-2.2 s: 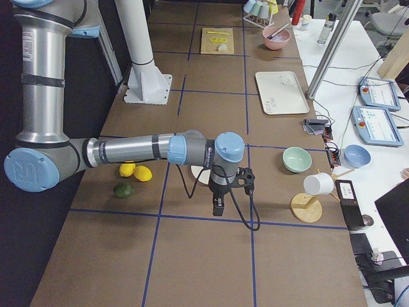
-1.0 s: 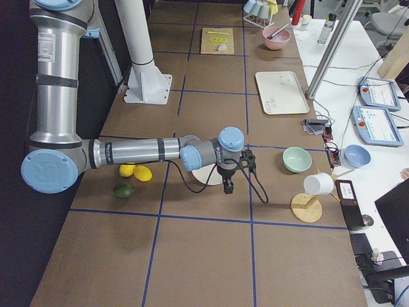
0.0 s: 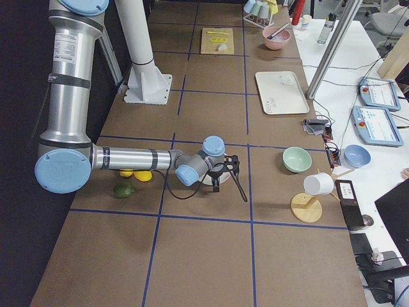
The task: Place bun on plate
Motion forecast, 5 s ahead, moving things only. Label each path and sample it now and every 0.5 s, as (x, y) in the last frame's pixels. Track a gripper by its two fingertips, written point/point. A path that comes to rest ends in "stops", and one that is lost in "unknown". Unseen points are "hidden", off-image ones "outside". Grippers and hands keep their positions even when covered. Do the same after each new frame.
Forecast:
round cream plate: (211, 169) (212, 165) (213, 159) (215, 135) (217, 111) (219, 88) stops
robot's left gripper: outside/(219, 2) outside/(219, 2) outside/(219, 2) outside/(219, 2) outside/(219, 2) outside/(219, 2) outside/(219, 2) outside/(219, 2) outside/(220, 2) outside/(224, 2) outside/(230, 1)
robot's right gripper: (215, 173)/(216, 190) (215, 179)/(215, 186) (218, 174)/(218, 175) (229, 135)/(229, 136) (225, 104)/(225, 104) (216, 98)/(216, 98) (215, 98)/(214, 104) (226, 99)/(225, 110) (239, 121)/(243, 133) (230, 168)/(240, 184) (204, 193)/(208, 215)

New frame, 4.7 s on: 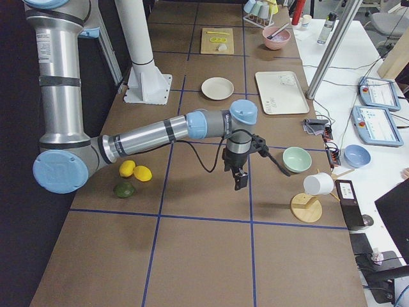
small white bun: (222, 47) (222, 47) (222, 47) (222, 47) (222, 47) (222, 47) (223, 47) (222, 57) (220, 72) (217, 86) (217, 88)
robot's left gripper: outside/(227, 1) outside/(232, 1) (231, 10)/(229, 15) (227, 27)/(227, 32) (222, 43)/(223, 50) (221, 47)/(222, 52) (222, 50)/(222, 51) (222, 56)/(222, 56) (218, 77)/(218, 78) (218, 89)/(219, 90) (216, 84)/(220, 92)
robot's right gripper: (217, 184)/(225, 203) (202, 194)/(206, 216) stops

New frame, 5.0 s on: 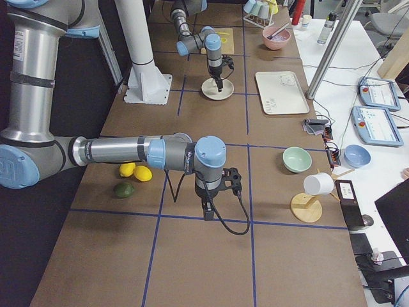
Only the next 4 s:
robot's left gripper: (216, 84)/(220, 92) (216, 83)/(220, 92) (217, 78)/(220, 87) (223, 53)/(222, 60) (231, 20)/(227, 26) outside/(226, 2) outside stops

